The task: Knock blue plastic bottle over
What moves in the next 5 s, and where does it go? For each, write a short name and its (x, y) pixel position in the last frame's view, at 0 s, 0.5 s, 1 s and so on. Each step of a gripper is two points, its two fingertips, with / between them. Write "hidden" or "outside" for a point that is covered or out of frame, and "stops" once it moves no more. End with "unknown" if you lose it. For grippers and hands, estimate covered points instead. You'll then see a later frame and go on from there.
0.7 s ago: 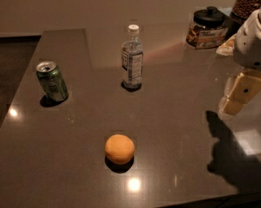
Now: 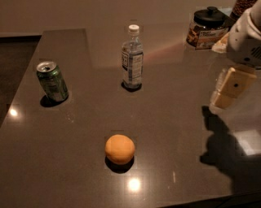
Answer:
clear plastic bottle with blue label: (132, 59) (132, 59) (132, 59) (132, 59) (132, 59) (132, 59) (132, 59) (132, 61) (140, 60) (151, 60) (153, 66)
robot gripper: (214, 110)/(213, 49) (193, 95)/(201, 45) (171, 85)/(184, 43) (147, 78)/(166, 42) (132, 75)/(154, 42) (121, 73)/(145, 42) (116, 69)/(137, 44) (121, 65)/(133, 49) (132, 63)/(139, 51) (142, 65)/(148, 52) (144, 72)/(149, 59)

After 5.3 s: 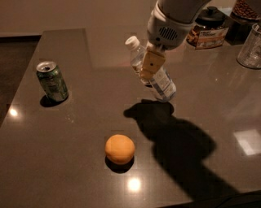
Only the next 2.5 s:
clear plastic bottle with blue label: (152, 71) (149, 75) (145, 79) (143, 83) (142, 89) (142, 94)
robot gripper: (144, 78)/(148, 64) (142, 84)/(146, 69) (139, 87)/(142, 72) (137, 90)/(140, 76) (135, 98)/(137, 82) (133, 104)/(136, 88)

